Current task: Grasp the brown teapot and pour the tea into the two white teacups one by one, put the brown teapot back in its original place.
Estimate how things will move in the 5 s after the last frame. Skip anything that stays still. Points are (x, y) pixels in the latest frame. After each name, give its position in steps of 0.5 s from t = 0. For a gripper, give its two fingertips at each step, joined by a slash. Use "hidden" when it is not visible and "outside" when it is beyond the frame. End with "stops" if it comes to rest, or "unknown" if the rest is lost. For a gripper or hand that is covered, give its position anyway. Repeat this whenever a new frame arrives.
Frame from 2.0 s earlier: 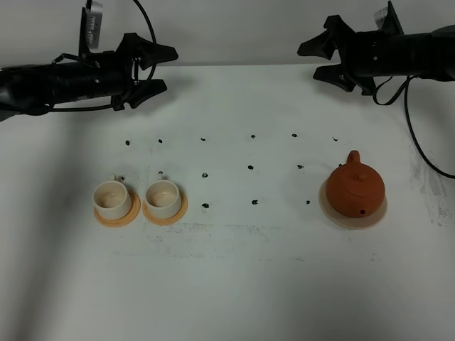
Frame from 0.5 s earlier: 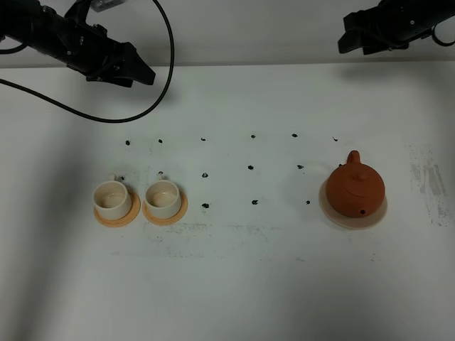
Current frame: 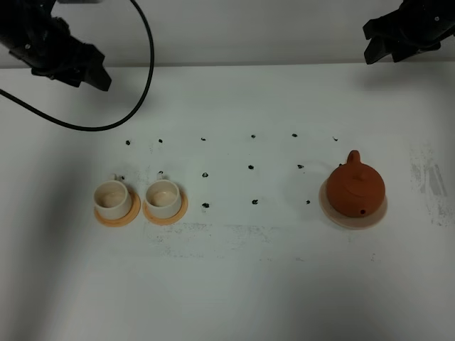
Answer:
left gripper: (109, 87)/(78, 85) (42, 88)/(17, 98) outside outside outside outside outside outside outside outside outside
right gripper: (367, 60)/(395, 60) (359, 45)/(388, 46) (367, 57)/(393, 59) (326, 99)/(354, 101) (292, 102)/(318, 107) (303, 120)/(326, 122) (317, 136)/(337, 136) (336, 137)/(355, 135) (343, 138)/(376, 133) (343, 138)/(380, 133) (341, 144)/(375, 140)

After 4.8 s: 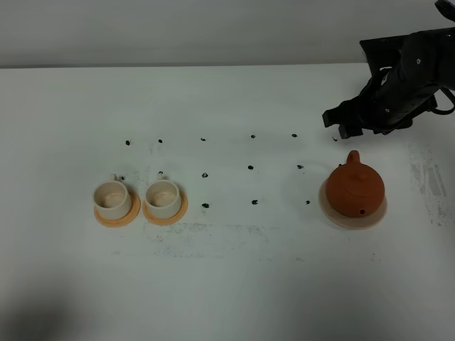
right gripper: (343, 137)/(379, 133) (338, 152)/(371, 149) (338, 161)/(371, 156) (351, 159)/(383, 153) (360, 159)/(393, 151) (369, 158)/(403, 150) (378, 158)/(412, 148) (383, 129)/(419, 121) (397, 129)/(435, 126) (403, 149)/(440, 147) (400, 157)/(437, 156)

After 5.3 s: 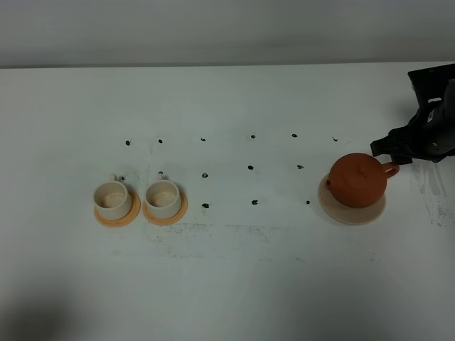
right gripper: (398, 163)/(435, 161) (395, 171)/(432, 168) (393, 175)/(429, 172) (392, 177)/(427, 174) (397, 179)/(432, 175) (414, 174)/(448, 167) (430, 168)/(454, 164) (429, 178)/(453, 176) (422, 192)/(452, 192) (415, 205)/(451, 208) (414, 210)/(449, 209)

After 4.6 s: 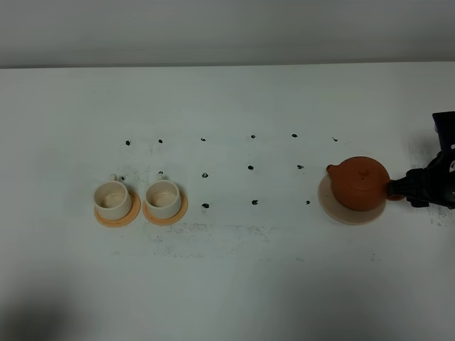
right gripper: (415, 206)/(451, 207) (413, 211)/(448, 209) (411, 215)/(446, 211) (410, 214)/(445, 209) (409, 219)/(443, 212) (402, 223)/(436, 215) (400, 224)/(434, 217) (417, 221)/(450, 216) (407, 195)/(445, 197) (374, 198)/(410, 200) (368, 205)/(403, 203)

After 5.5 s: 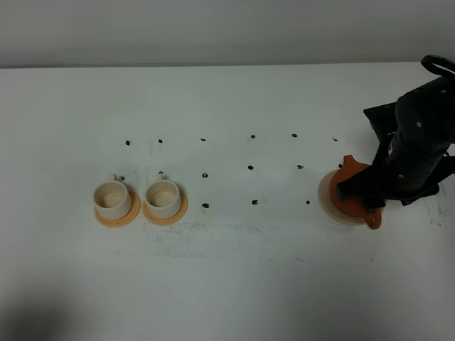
brown teapot: (359, 190) (359, 190) (358, 190) (357, 190) (357, 190) (357, 190) (357, 190) (357, 190) (357, 190) (360, 178) (344, 163)
right gripper: (369, 210)/(405, 204) (368, 212)/(403, 207) (365, 213)/(400, 208) (358, 213)/(393, 209) (355, 213)/(389, 210) (356, 215)/(388, 213) (356, 216)/(388, 213) (360, 216)/(385, 214) (366, 217)/(382, 215) (373, 206)/(382, 204) (360, 193)/(368, 191)

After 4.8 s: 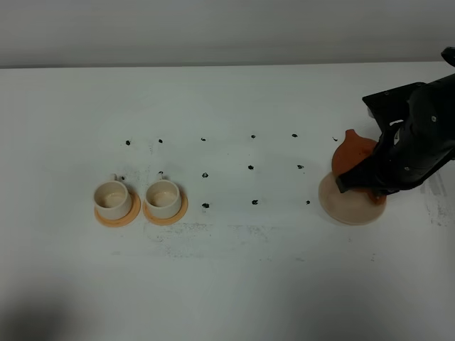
brown teapot: (361, 165) (326, 162) (275, 168) (233, 175) (215, 179) (212, 171) (209, 175) (207, 178) (205, 173) (204, 172) (201, 169)
right gripper: (375, 195)/(383, 193) (344, 192)/(352, 189) (300, 191)/(306, 186) (266, 190)/(270, 185) (252, 190)/(255, 184) (249, 180)/(251, 173) (246, 179)/(247, 173) (244, 179)/(244, 173) (241, 174)/(240, 167) (240, 171)/(238, 165) (236, 166)/(234, 159)

